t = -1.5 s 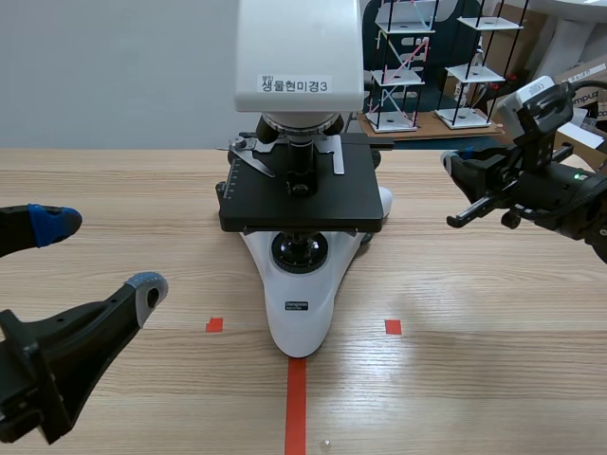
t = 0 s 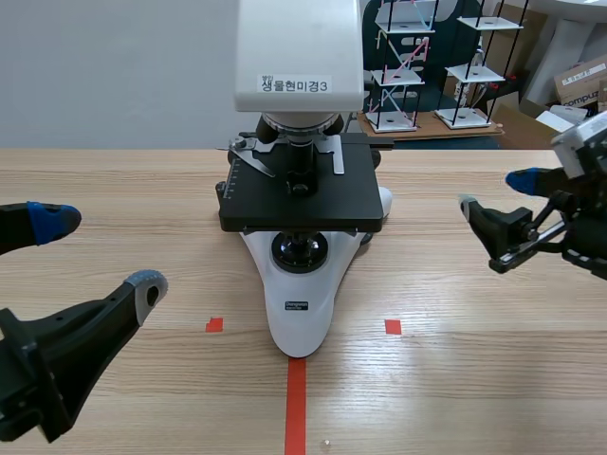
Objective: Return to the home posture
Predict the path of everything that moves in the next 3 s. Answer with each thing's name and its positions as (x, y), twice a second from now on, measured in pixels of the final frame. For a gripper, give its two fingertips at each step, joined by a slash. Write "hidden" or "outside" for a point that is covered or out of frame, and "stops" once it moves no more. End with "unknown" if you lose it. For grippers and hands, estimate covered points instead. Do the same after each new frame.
robot's right gripper: (477, 201)/(522, 178) (493, 243)/(577, 189) (484, 288)/(570, 216) stops

